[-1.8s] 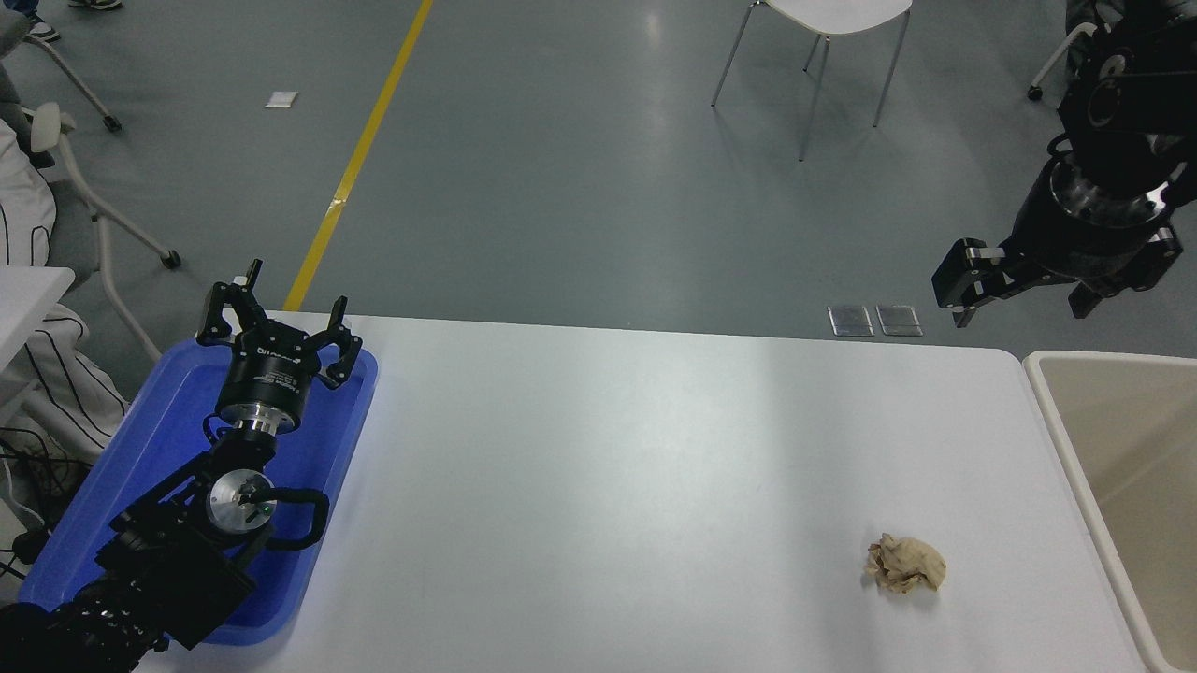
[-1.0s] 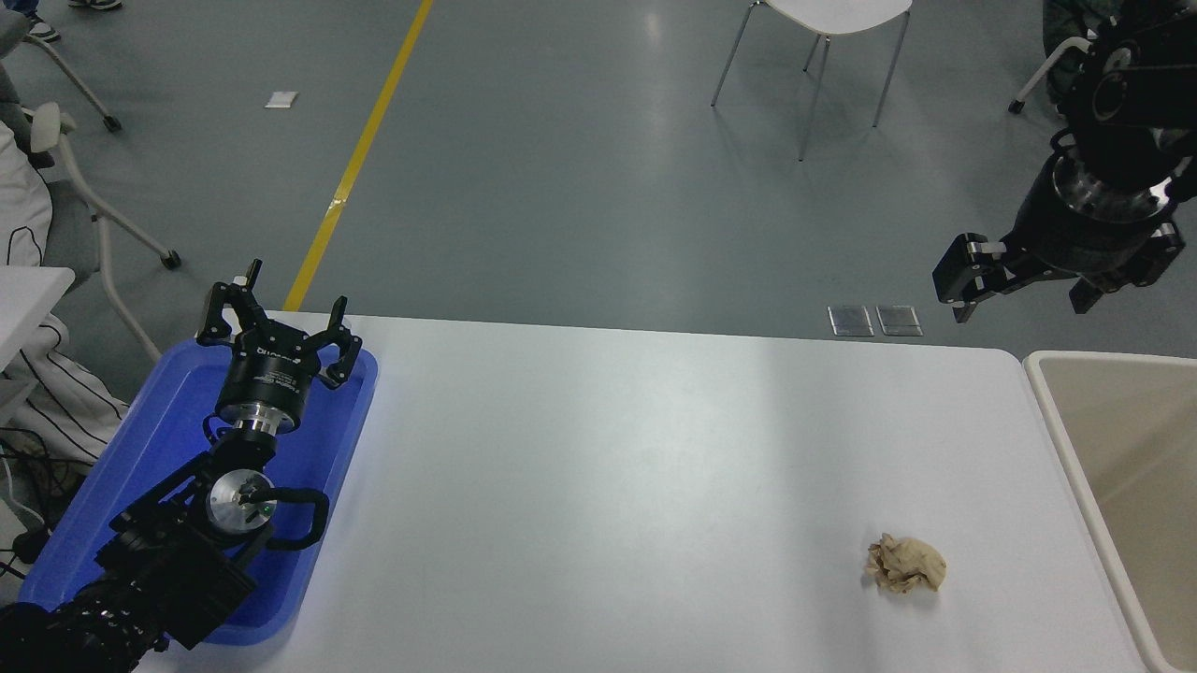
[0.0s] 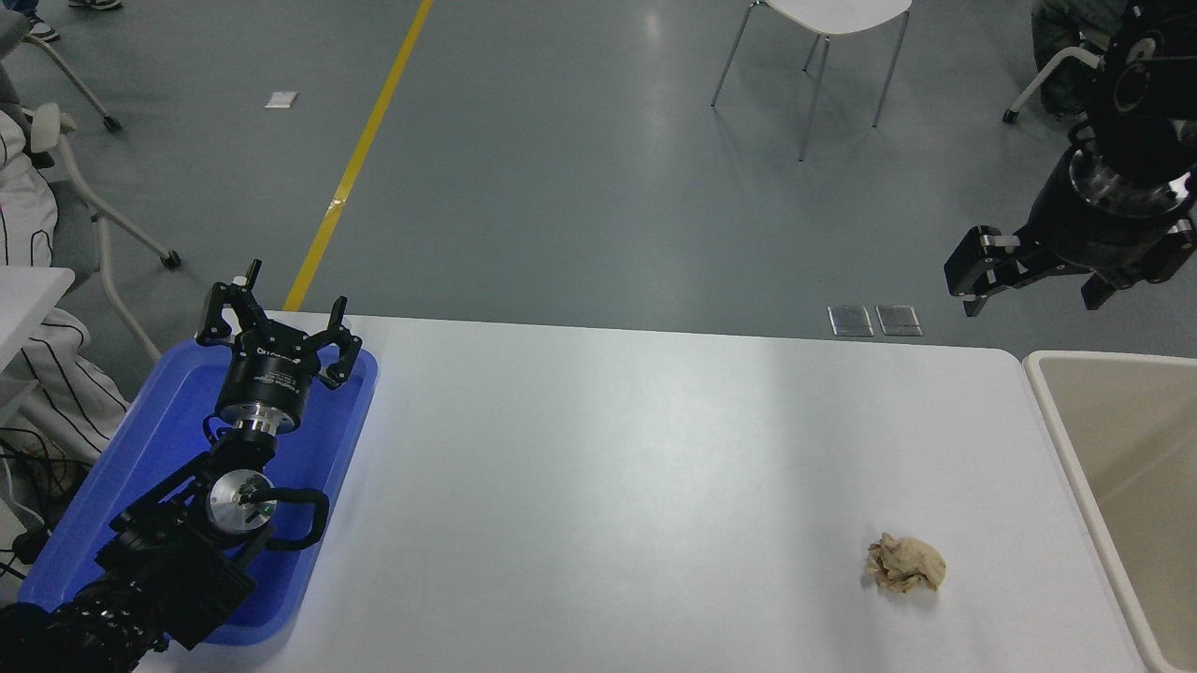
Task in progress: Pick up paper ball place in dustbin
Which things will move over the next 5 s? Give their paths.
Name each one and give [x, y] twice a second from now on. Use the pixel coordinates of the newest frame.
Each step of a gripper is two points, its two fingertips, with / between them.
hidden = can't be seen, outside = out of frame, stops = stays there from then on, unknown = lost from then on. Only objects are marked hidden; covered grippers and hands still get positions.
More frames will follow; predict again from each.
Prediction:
crumpled brown paper ball: [907, 565] [907, 565] [907, 565] [907, 565] [907, 565] [909, 565] [909, 570] [902, 578] [907, 587] [935, 530] [979, 412]
robot's right gripper: [978, 304]/[1091, 299] [979, 333]/[1090, 330] [948, 464]/[1038, 468] [914, 529]/[992, 530] [889, 551]/[962, 554] [892, 544]/[963, 548] [894, 552]/[957, 556] [914, 569]/[914, 569] [923, 582]/[923, 582] [944, 552]/[944, 552] [990, 415]/[990, 415]

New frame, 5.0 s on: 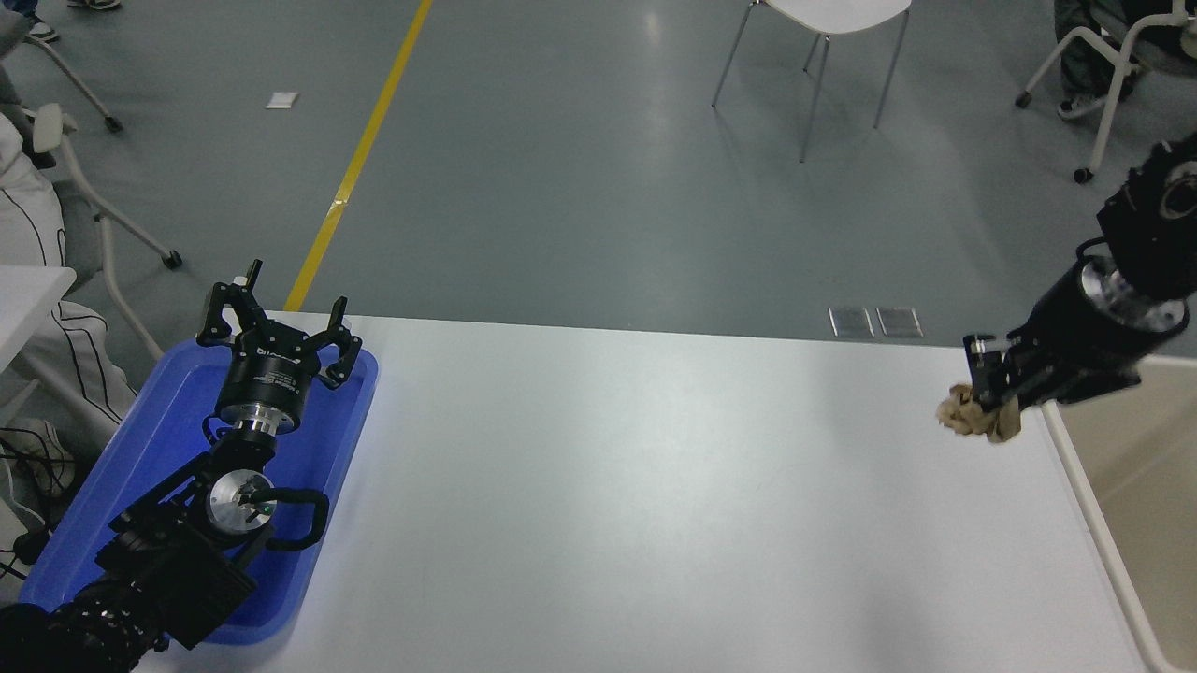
crumpled brown paper ball: [978, 413] [1030, 356] [1125, 350] hidden hidden hidden [1187, 496] [1195, 500] [1163, 532] hidden hidden
robot's right gripper: [987, 419]/[987, 419] [1035, 331]/[1035, 331] [1129, 347]/[1129, 347] outside outside outside outside outside outside outside outside

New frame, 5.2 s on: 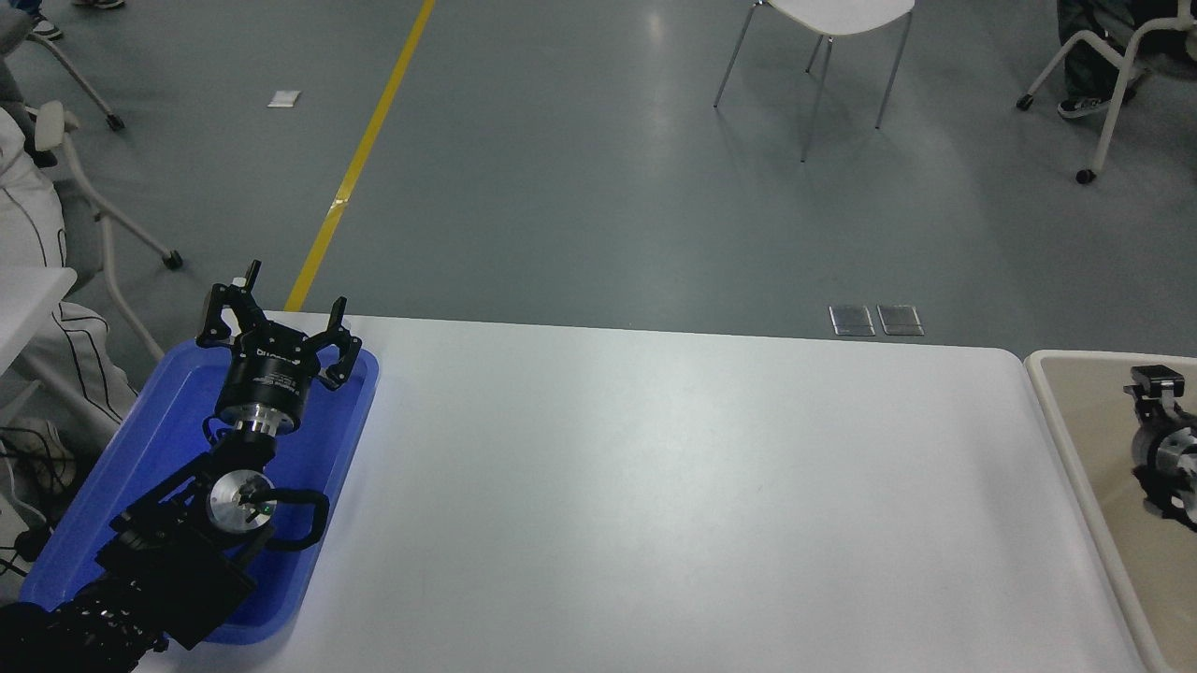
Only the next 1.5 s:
robot's right gripper: [1150, 407]/[1163, 483] [1067, 320]/[1028, 386] [1036, 278]/[971, 328] unknown

